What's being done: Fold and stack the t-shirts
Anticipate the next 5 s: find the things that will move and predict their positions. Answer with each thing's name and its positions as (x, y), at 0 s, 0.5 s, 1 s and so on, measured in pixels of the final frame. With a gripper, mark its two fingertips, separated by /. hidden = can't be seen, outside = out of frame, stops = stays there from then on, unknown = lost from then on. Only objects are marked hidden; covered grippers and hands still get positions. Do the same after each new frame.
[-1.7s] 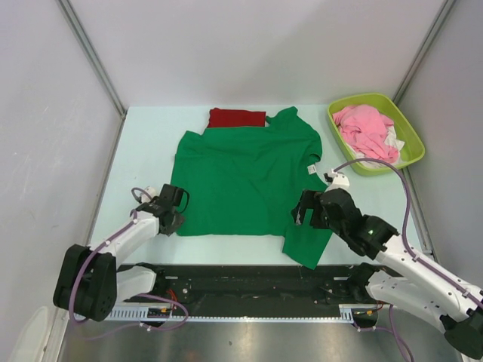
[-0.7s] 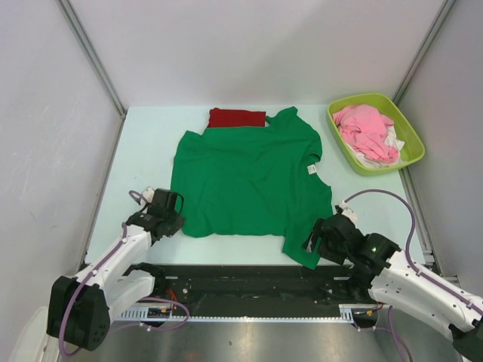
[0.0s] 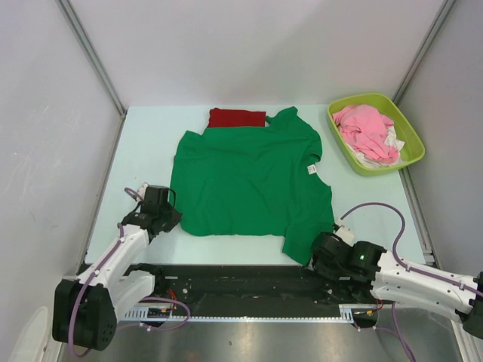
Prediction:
green t-shirt: (254, 183) (254, 183) (253, 182) (253, 179) (253, 176) (254, 172) (255, 169) stops
robot's left gripper: (179, 219)/(179, 219) (178, 220)/(178, 220) (177, 218)/(177, 218) (173, 209)/(173, 209) (168, 212)/(168, 212) (165, 210)/(165, 210) (168, 202)/(168, 202) (169, 198)/(169, 198) (173, 192)/(173, 192) (173, 191)/(173, 191) (170, 185)/(170, 185)
robot's right gripper: (307, 267)/(320, 273) (309, 264)/(317, 268) (314, 259)/(314, 259) (327, 224)/(327, 224) (345, 224)/(345, 224) (355, 220)/(355, 220) (341, 204)/(341, 204) (344, 196)/(344, 196) (332, 188)/(332, 188) (316, 170)/(316, 170) (307, 155)/(307, 155)

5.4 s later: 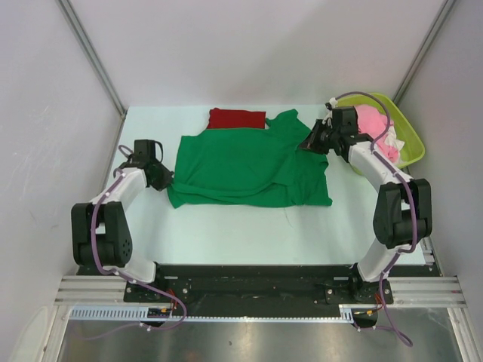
robot's left gripper: (171, 182)/(171, 182) (173, 180)/(173, 180) (185, 176)/(185, 176) (168, 189)/(185, 174) (162, 188)/(180, 171) (176, 206)/(195, 192) (182, 225)/(191, 205) (179, 222)/(181, 207) (175, 216)/(176, 203) (177, 204)/(177, 199) (173, 198)/(173, 198)
robot's right gripper: (300, 146)/(300, 146) (309, 147)/(309, 147) (313, 146)/(313, 146) (307, 145)/(307, 145) (284, 132)/(294, 136) (299, 145)/(321, 153) (302, 185)/(324, 193) (295, 189)/(316, 195) (293, 191)/(314, 195) (296, 191)/(316, 195) (299, 191)/(319, 196)

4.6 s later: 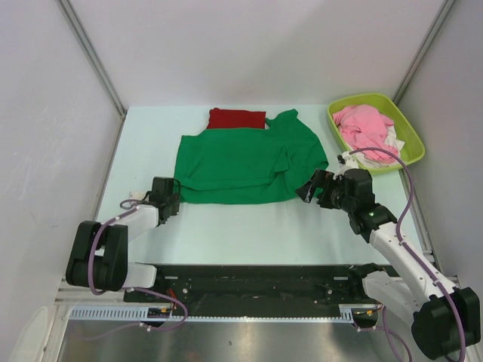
green t-shirt: (251, 162) (251, 162) (251, 162) (251, 162) (251, 162) (252, 165) (255, 179) (256, 192) (256, 196) stops
robot's left gripper: (176, 201)/(176, 201) (172, 198)/(172, 198) (171, 198)/(171, 198) (170, 195)/(170, 195) (166, 196)/(166, 196) (163, 195)/(163, 195) (161, 218)/(161, 218) (160, 231)/(160, 231) (159, 247)/(164, 222) (161, 203)/(171, 181) (165, 195)/(177, 175)
robot's right gripper: (297, 191)/(317, 195) (304, 195)/(322, 204) (322, 202)/(332, 218) (325, 192)/(330, 204) (325, 186)/(327, 193) (334, 193)/(334, 193) (346, 211)/(346, 211) (347, 230)/(347, 230) (340, 224)/(356, 246) (298, 189)/(316, 204) (280, 192)/(297, 206)

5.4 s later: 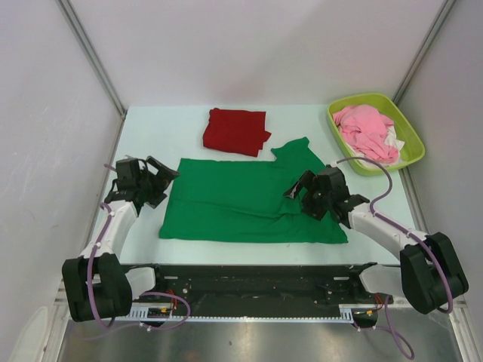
robot's left gripper: (166, 194)/(178, 174) (167, 194)/(179, 175) (167, 196)/(179, 176) (167, 196)/(180, 177) (166, 197)/(179, 178) (164, 197)/(178, 179) (170, 209)/(184, 192) (203, 218)/(224, 210) (209, 222)/(234, 224) (214, 246)/(230, 237) (225, 250)/(236, 234)
robot's right gripper: (284, 195)/(302, 209) (284, 204)/(301, 217) (289, 203)/(298, 210) (291, 203)/(291, 203) (270, 188)/(275, 193) (279, 158)/(294, 169) (325, 173)/(344, 187) (289, 204)/(311, 208) (284, 229)/(307, 225) (283, 244)/(302, 250) (273, 243)/(288, 254)

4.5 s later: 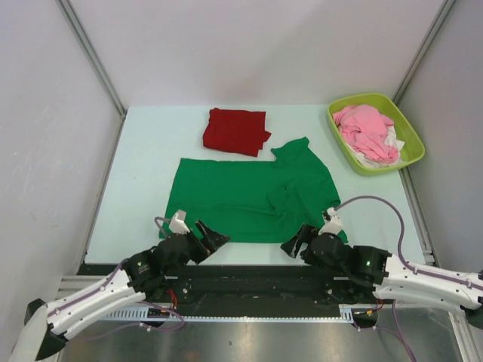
green t-shirt: (256, 198) (256, 198) (256, 198) (256, 198) (256, 198) (256, 203) (256, 211) (256, 216) stops
robot's left gripper: (216, 247)/(229, 237) (227, 250)/(238, 234) (231, 249)/(238, 237) (234, 244)/(240, 233) (234, 239)/(234, 238) (232, 244)/(232, 244) (238, 258)/(238, 258) (233, 268)/(234, 267) (223, 257)/(236, 240) (198, 185)/(213, 169) (183, 179)/(194, 170)
robot's right gripper: (283, 246)/(301, 253) (273, 242)/(287, 253) (280, 237)/(290, 247) (281, 233)/(287, 240) (284, 237)/(284, 237) (282, 246)/(282, 246) (286, 253)/(286, 253) (286, 258)/(287, 259) (276, 237)/(297, 250) (313, 154)/(334, 167) (310, 157)/(330, 168)

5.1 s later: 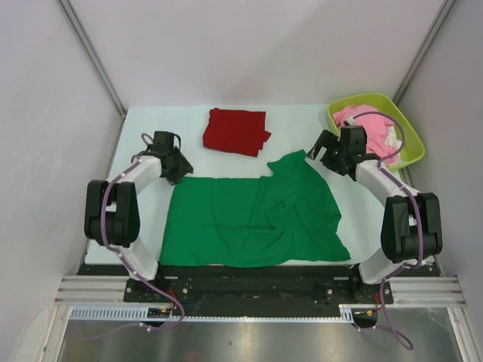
green t-shirt: (256, 216) (256, 216) (256, 216) (256, 216) (256, 216) (256, 216) (256, 216) (256, 216) (255, 218) (253, 221) (252, 231)
robot's left gripper: (182, 180)/(191, 172) (174, 181)/(183, 176) (172, 178)/(185, 173) (182, 178)/(188, 176) (185, 178)/(185, 178) (185, 178)/(185, 178) (185, 178)/(185, 178) (184, 178)/(184, 178) (178, 171)/(178, 171) (175, 178)/(175, 178) (172, 195)/(172, 195)
robot's right gripper: (308, 155)/(328, 166) (303, 156)/(322, 166) (299, 156)/(318, 166) (299, 157)/(318, 167) (300, 154)/(317, 164) (300, 149)/(310, 156) (295, 149)/(299, 151) (297, 152)/(297, 152) (308, 140)/(308, 140) (325, 158)/(325, 158) (332, 198)/(332, 198)

